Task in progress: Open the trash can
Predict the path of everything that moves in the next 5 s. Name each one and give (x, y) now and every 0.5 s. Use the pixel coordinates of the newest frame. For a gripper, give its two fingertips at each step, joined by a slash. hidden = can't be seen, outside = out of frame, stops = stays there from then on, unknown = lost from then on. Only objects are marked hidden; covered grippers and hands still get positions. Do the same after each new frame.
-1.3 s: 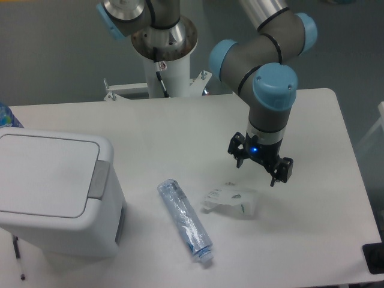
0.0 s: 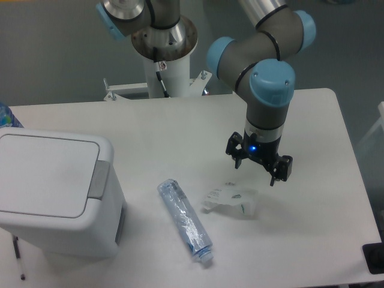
white trash can lid: (44, 175) (44, 175) (44, 175) (44, 175) (44, 175) (44, 175) (39, 170) (21, 156) (2, 148) (2, 153) (2, 153)
gripper: (272, 181)/(241, 164) (259, 189)/(219, 181) (226, 193)/(182, 186) (188, 187)/(141, 178) (160, 189)/(114, 179) (155, 193)/(110, 182) (153, 193)/(108, 182) (153, 195)/(108, 184) (153, 196)/(109, 185) (210, 197)/(164, 191) (268, 191)/(227, 182)

